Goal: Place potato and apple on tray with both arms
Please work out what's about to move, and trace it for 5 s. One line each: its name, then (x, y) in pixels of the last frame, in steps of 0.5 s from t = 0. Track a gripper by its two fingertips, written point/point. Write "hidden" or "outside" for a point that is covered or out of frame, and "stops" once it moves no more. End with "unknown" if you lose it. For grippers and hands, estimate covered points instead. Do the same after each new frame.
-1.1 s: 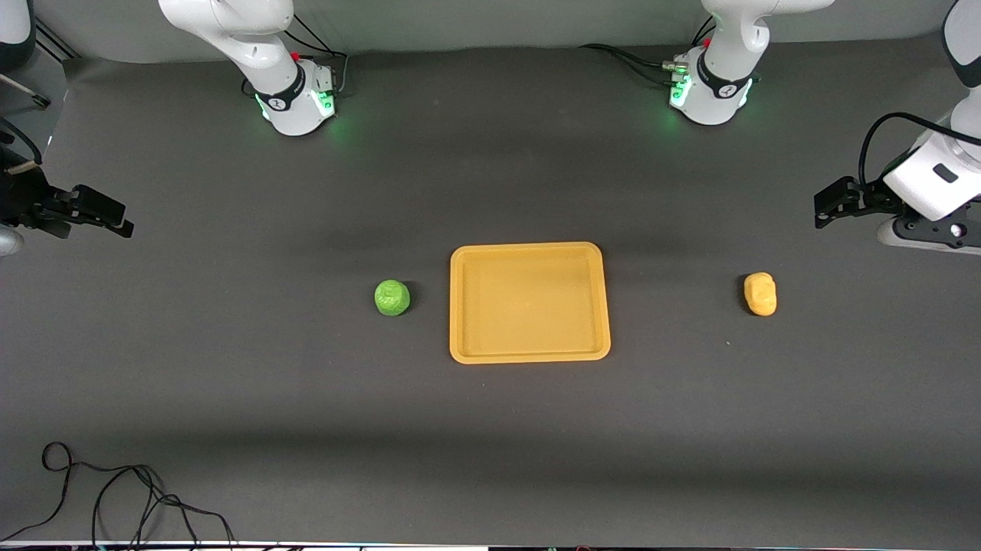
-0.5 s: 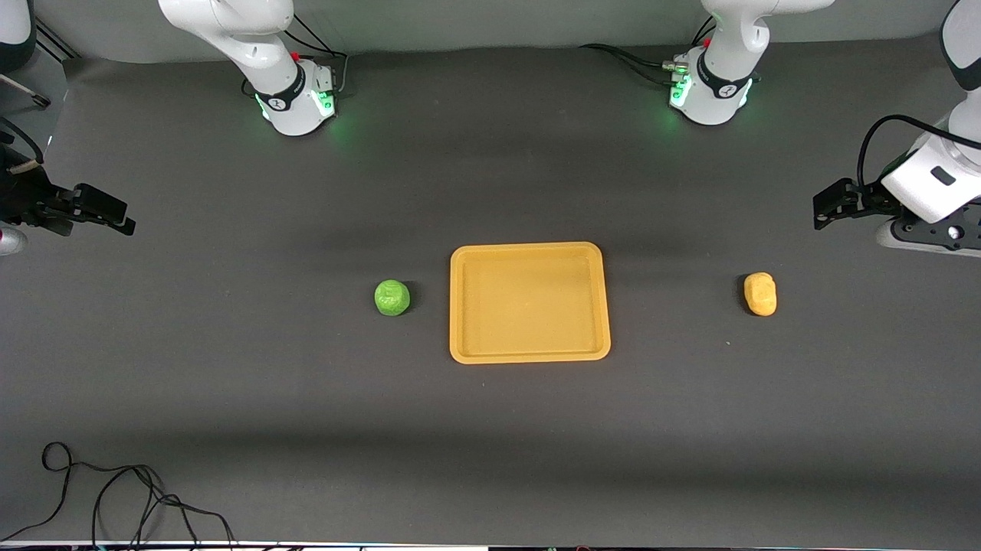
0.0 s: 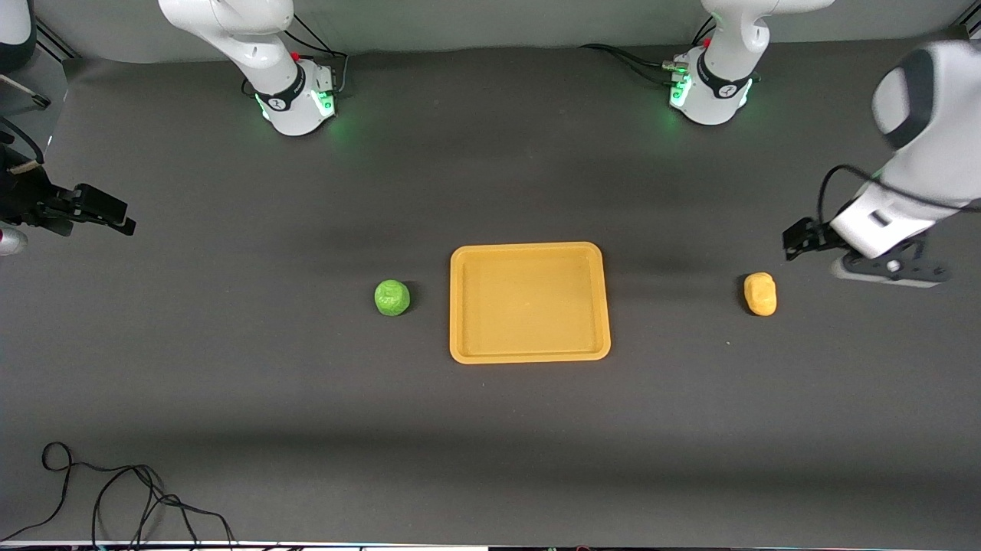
green apple: (392, 297) (392, 297) (392, 297) (392, 297) (392, 297) (392, 297) (392, 297) (392, 297) (381, 290) (364, 270) (472, 236)
yellow potato: (760, 294) (760, 294) (761, 294) (750, 299) hidden hidden hidden hidden (583, 295) stops
robot's left gripper: (792, 254)/(847, 260) (753, 274)/(799, 280) (738, 294)/(777, 299) (746, 301)/(772, 303) (628, 303)/(654, 303) (575, 297)/(599, 297) (568, 299)/(604, 298) (670, 296)/(717, 295) (826, 276)/(883, 275) (815, 253)/(877, 257) (821, 258)/(883, 261)
robot's right gripper: (73, 230)/(130, 230) (77, 233)/(134, 232) (105, 244)/(162, 241) (264, 252)/(317, 252) (333, 254)/(383, 255) (351, 272)/(393, 273) (367, 294)/(405, 295) (371, 301)/(408, 301) (374, 305)/(401, 305) (332, 270)/(367, 271) (457, 235)/(492, 238)

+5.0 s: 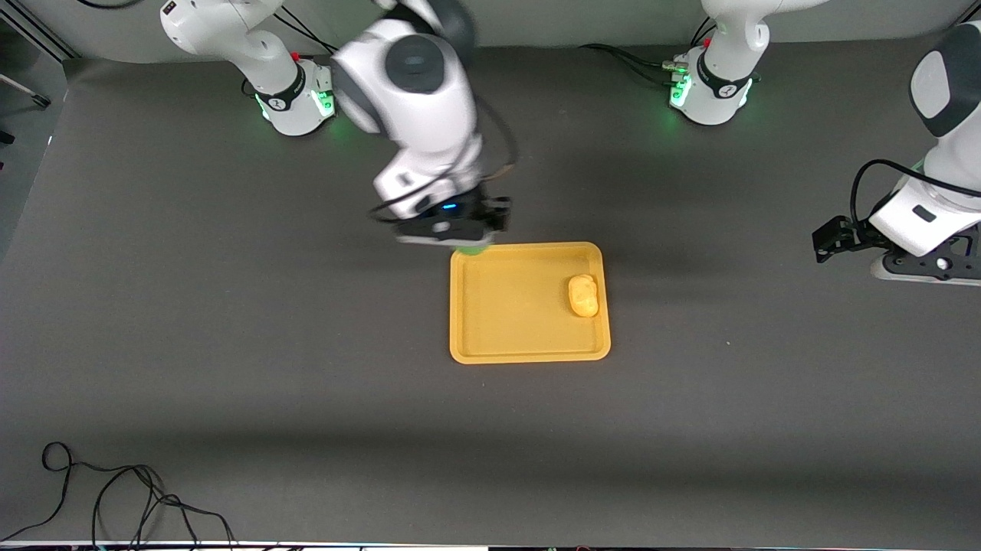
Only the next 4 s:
green apple: (472, 236) (521, 268) hidden hidden (523, 294) stops
robot's left gripper: (821, 258)/(883, 261) (821, 262)/(883, 266) (828, 234)/(891, 239) (847, 221)/(913, 231) (844, 223)/(908, 234) (846, 225)/(912, 236) (848, 228)/(913, 240) (841, 242)/(905, 254) (850, 242)/(916, 251)
robot's right gripper: (457, 235)/(492, 238) (505, 269)/(536, 273) (509, 294)/(537, 298) (505, 296)/(546, 301) (460, 248)/(511, 258) (314, 233)/(373, 241) (132, 235)/(192, 236) (66, 236)/(126, 239) (69, 233)/(128, 235)

